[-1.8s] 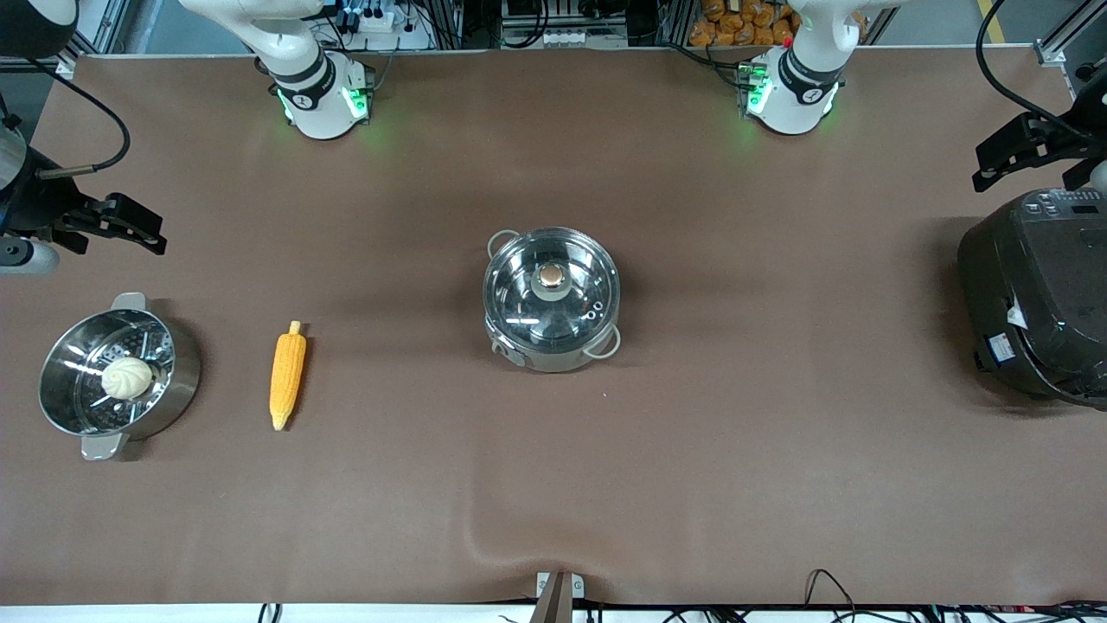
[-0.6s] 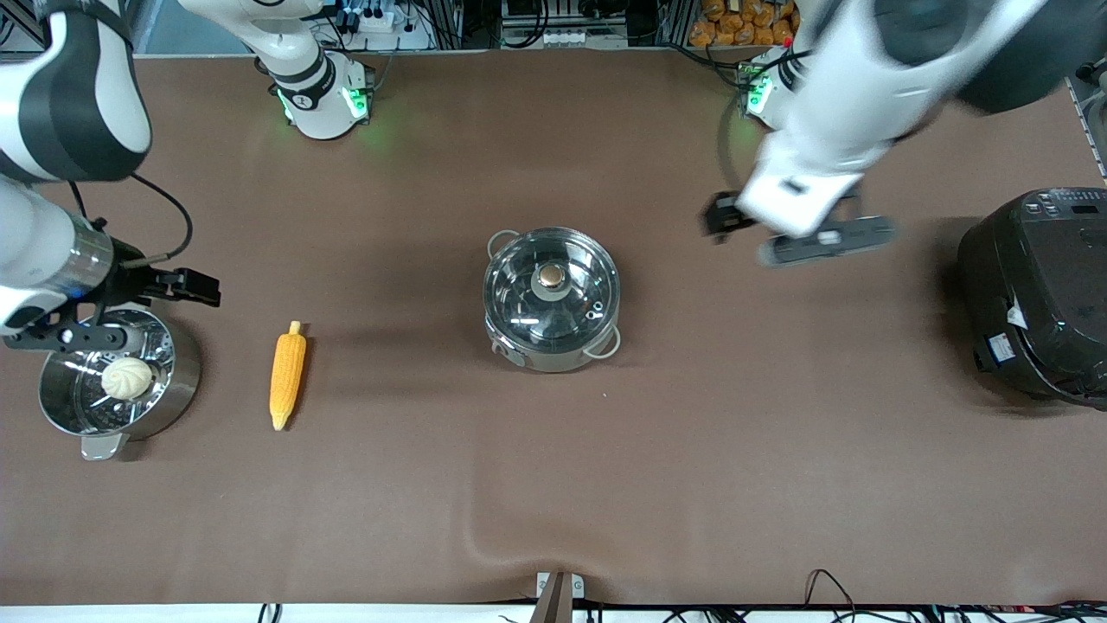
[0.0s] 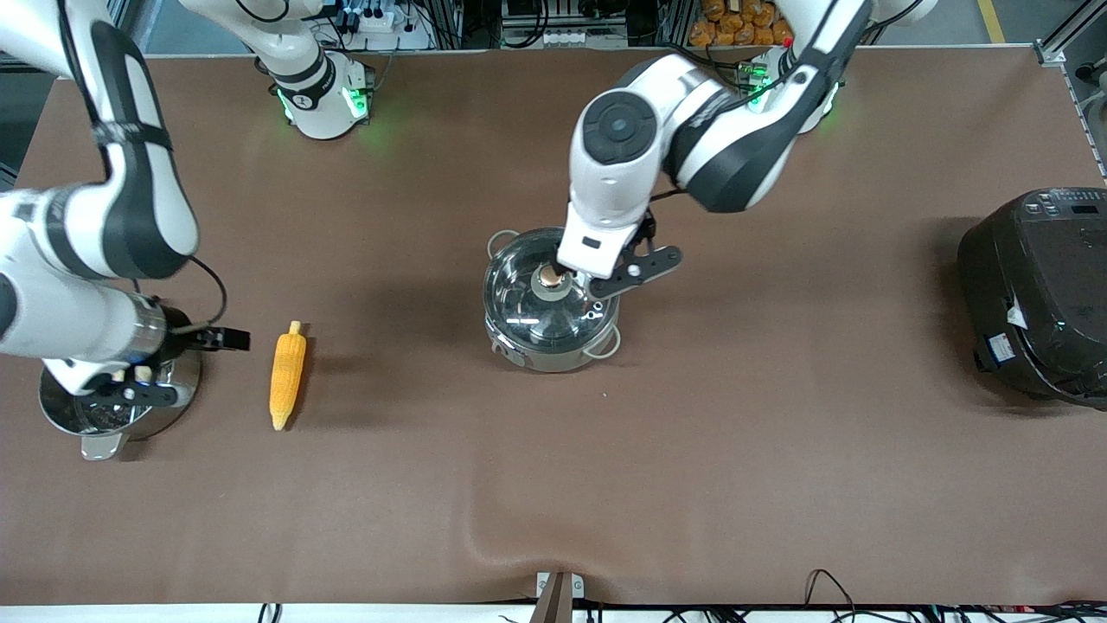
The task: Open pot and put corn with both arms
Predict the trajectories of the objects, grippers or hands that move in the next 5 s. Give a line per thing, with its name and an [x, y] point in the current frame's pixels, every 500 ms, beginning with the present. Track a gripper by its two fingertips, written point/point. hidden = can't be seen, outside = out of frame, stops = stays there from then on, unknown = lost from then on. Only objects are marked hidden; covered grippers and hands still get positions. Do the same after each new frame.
yellow corn cob: [287, 374] [287, 374] [287, 374] [287, 374] [287, 374] [287, 374] [286, 374] [282, 377] [322, 366] [420, 334] [508, 305]
glass lid with knob: [552, 287] [552, 287] [552, 287] [552, 287] [552, 287] [552, 287] [595, 290] [782, 298] [867, 323] [837, 341] [818, 334]
robot's left gripper: [575, 271]/[627, 249] [548, 281]/[597, 260] [530, 288]/[577, 267] [531, 289]/[576, 268] [535, 289]/[573, 271] [539, 286]/[563, 275] [561, 289]/[587, 276] [810, 284]/[843, 271] [885, 339]/[912, 328] [833, 344]/[857, 336] [817, 331]/[840, 324]
robot's right gripper: [187, 341]/[242, 343] [249, 375]/[298, 375] [262, 382]/[310, 380] [256, 380]/[302, 374] [251, 376]/[297, 370] [259, 372]/[303, 367] [267, 373]/[302, 369] [274, 377]/[294, 372] [300, 371]/[318, 363] [411, 333]/[428, 320] [499, 298]/[512, 282]

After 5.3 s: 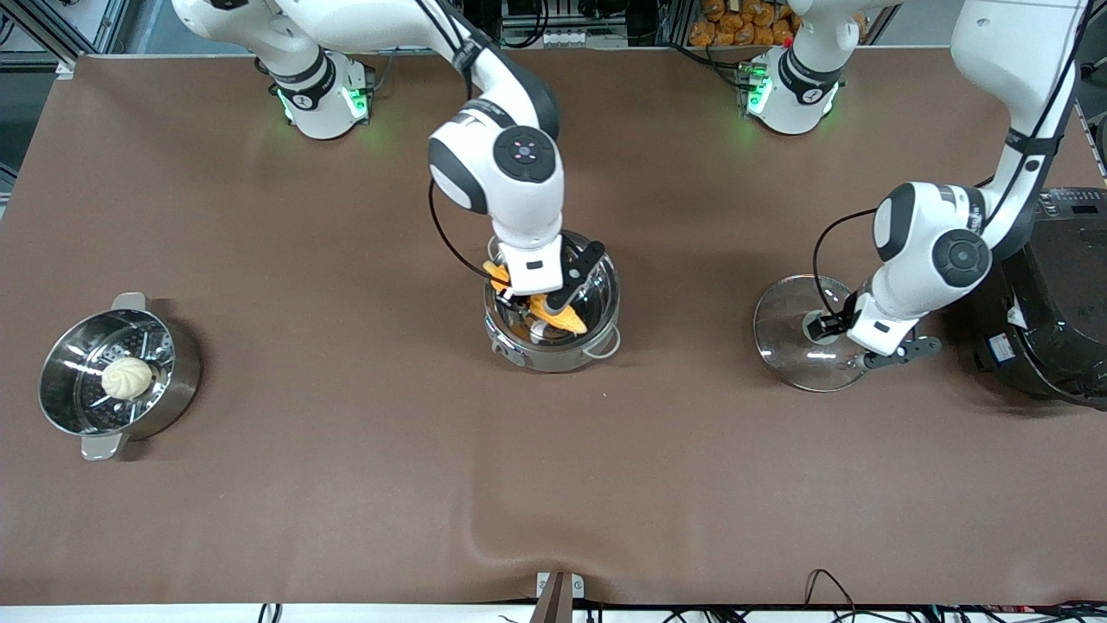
robot's left gripper: [817, 337]/[852, 327] [882, 352]/[938, 336] [930, 296]/[998, 276] [919, 273]/[990, 255] [913, 270]/[984, 251] [898, 275]/[968, 258] [893, 273]/[964, 259] [898, 273]/[969, 262] [901, 273]/[973, 263] stops
robot's right gripper: [523, 306]/[536, 291] [535, 306]/[546, 292] [535, 303]/[556, 279] [530, 297]/[562, 265] [449, 310]/[495, 281] [261, 348]/[326, 333] [155, 308]/[223, 301] [79, 249]/[152, 248] [84, 241]/[155, 244] [82, 236]/[153, 239] [73, 235]/[145, 238]

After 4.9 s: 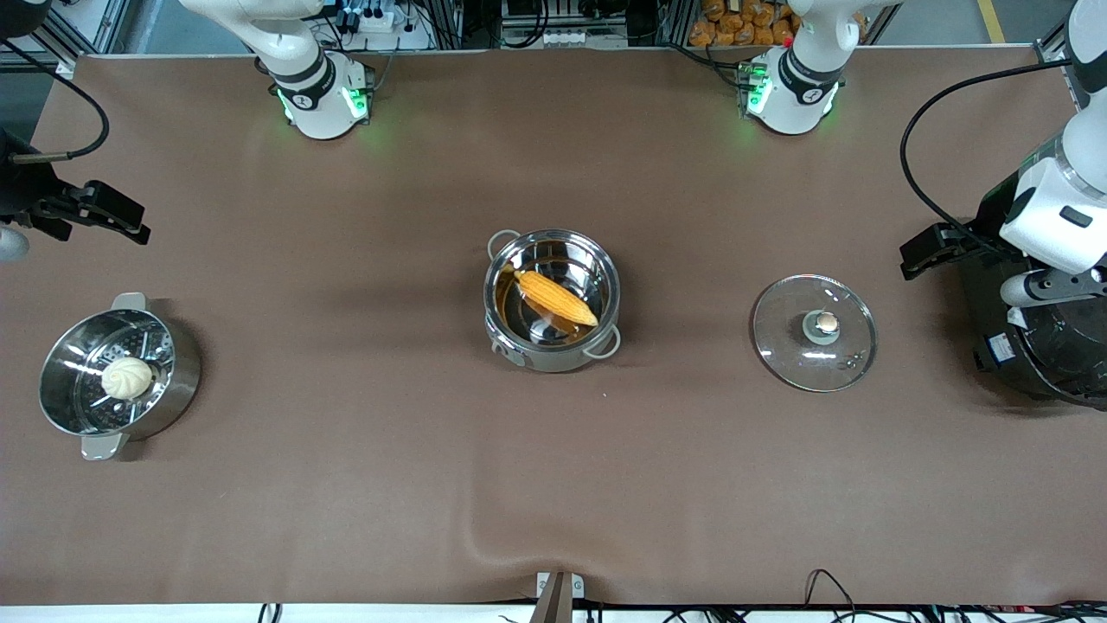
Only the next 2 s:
robot's left gripper: [907, 274]/[979, 264] [915, 275]/[987, 264] [919, 272]/[991, 263] [942, 240]/[1017, 229] [948, 233]/[1024, 221]

